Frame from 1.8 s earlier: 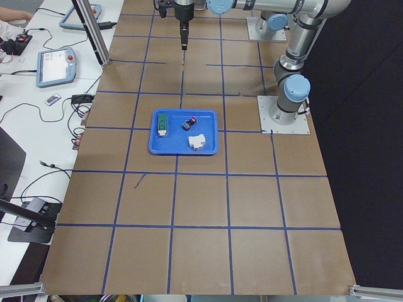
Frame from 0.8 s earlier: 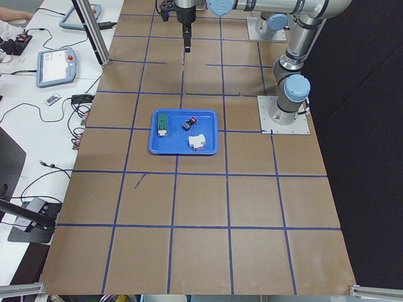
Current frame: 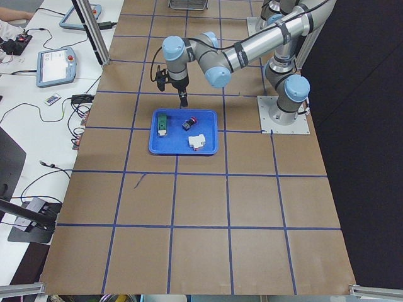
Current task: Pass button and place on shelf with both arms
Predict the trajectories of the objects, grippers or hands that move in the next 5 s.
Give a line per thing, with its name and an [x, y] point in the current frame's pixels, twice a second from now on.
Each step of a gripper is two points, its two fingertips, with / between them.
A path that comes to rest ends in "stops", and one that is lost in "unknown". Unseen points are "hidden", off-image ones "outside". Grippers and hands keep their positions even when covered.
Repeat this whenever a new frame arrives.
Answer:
black two-finger gripper: [184, 106]/[183, 101] [193, 123]/[189, 117] [196, 126]/[191, 120] [196, 125]/[191, 120] [195, 124]/[191, 120] [195, 102]/[191, 99] [195, 64]/[192, 62] [195, 29]/[192, 27] [198, 18]/[195, 17] [202, 7]/[198, 7] [203, 3]/[200, 3]

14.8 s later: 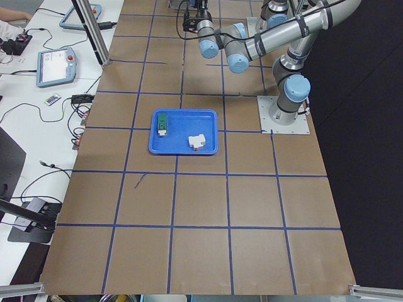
black two-finger gripper: [207, 2]/[198, 2] [207, 2]/[198, 2] [207, 2]/[198, 2] [202, 5]/[195, 5] [193, 25]/[188, 24] [183, 64]/[180, 60] [188, 56]/[186, 52] [191, 51]/[191, 46] stops

